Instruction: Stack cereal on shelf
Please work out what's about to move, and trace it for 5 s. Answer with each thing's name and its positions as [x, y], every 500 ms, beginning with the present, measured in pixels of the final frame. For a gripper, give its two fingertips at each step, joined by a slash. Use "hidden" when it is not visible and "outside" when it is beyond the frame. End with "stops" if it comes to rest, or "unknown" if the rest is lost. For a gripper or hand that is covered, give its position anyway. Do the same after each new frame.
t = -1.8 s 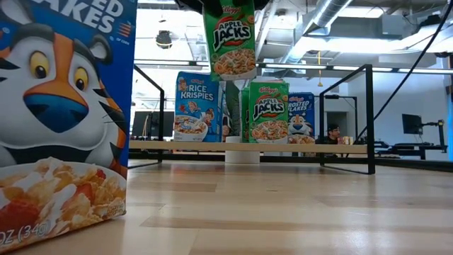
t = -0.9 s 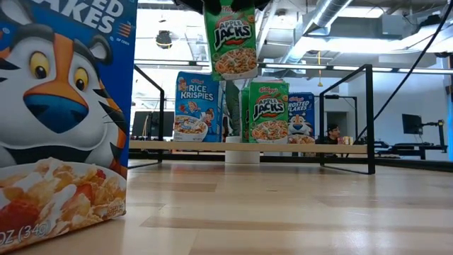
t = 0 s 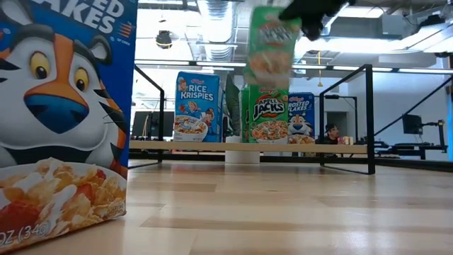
green Apple Jacks cereal box: [273, 47] [277, 97] [274, 99] [272, 102] [270, 104] [270, 104] [273, 103] [276, 103] [277, 106] stops
robot's right gripper: [278, 14]/[276, 24] [276, 65]/[275, 71] [272, 71]/[271, 76] [271, 75]/[270, 79] [268, 87]/[267, 92] [274, 93]/[273, 99] [275, 93]/[274, 98] [278, 92]/[276, 96] [280, 92]/[278, 97] [283, 95]/[281, 100] [304, 100]/[301, 104]

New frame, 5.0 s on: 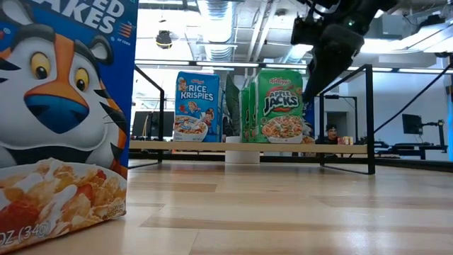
robot's left gripper: outside outside outside outside outside outside outside outside [1, 38]/[5, 27] [122, 7]/outside outside
robot's right gripper: [304, 100]/[301, 104] [320, 69]/[316, 80] [307, 85]/[305, 95] [305, 92]/[303, 102] [304, 91]/[303, 102] [304, 92]/[303, 102] [304, 91]/[304, 102] [291, 72]/[291, 87] [266, 36]/[263, 55] outside outside

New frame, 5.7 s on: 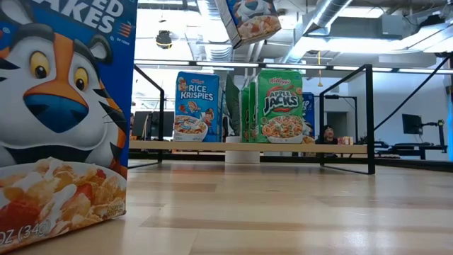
blue Frosted Flakes cereal box: [246, 6] [245, 13] [240, 31] [240, 38] [242, 39] [240, 44] [245, 51] [246, 49] [246, 48] [265, 27] [299, 34]
robot's left gripper: outside outside [220, 6]/outside [230, 15]/[230, 4] [230, 15]/[230, 4] [227, 19]/[225, 9] [233, 27]/[232, 17] [234, 26]/[233, 16] [234, 26]/[234, 15] [217, 7]/outside outside
robot's right gripper: outside outside outside/[239, 7] outside/[242, 12] [243, 0]/[236, 22] [242, 1]/[236, 23] [243, 6]/[237, 25] [247, 11]/[241, 29] [246, 16]/[242, 26] outside/[254, 1] [299, 5]/[298, 9]

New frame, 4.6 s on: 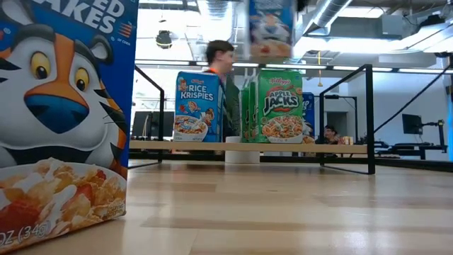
blue Frosted Flakes cereal box: [270, 22] [306, 38] [309, 62] [312, 86] [314, 106] [310, 106] [308, 108] [311, 109] [315, 111] [319, 114] [320, 114]
light blue Rice Krispies cereal box: [197, 107] [197, 107] [197, 107] [197, 107] [197, 107] [197, 107] [199, 107] [201, 107] [204, 107] stops
robot's right gripper: outside [306, 13]/[305, 17] [310, 48]/[308, 52] [309, 70]/[308, 72] [312, 82]/[310, 84] [307, 87]/[306, 90] [310, 90]/[309, 93] [311, 90]/[310, 92] [311, 91]/[309, 94] [309, 84]/[307, 89] [311, 49]/[307, 58]

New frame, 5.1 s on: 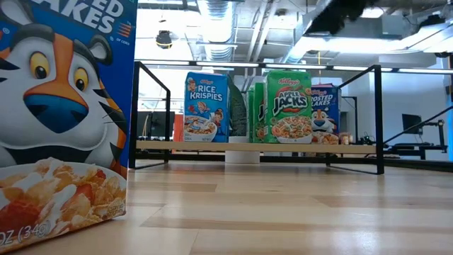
robot's right gripper: [310, 28]/[304, 39] outside outside outside outside outside outside outside/[61, 18] [134, 4]/[74, 43] outside outside/[54, 0]

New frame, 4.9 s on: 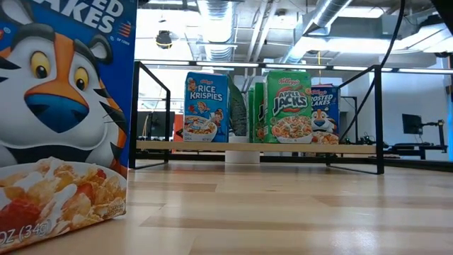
blue Frosted Flakes cereal box: [57, 106] [57, 106] [70, 104] [163, 63] [275, 14] [313, 28] [332, 59] [326, 88] [334, 108] stops
robot's right gripper: outside outside/[58, 8] outside/[76, 4] outside/[138, 20] outside outside [336, 32]/[333, 42] [329, 64]/[326, 71] [333, 82]/[330, 87] stops

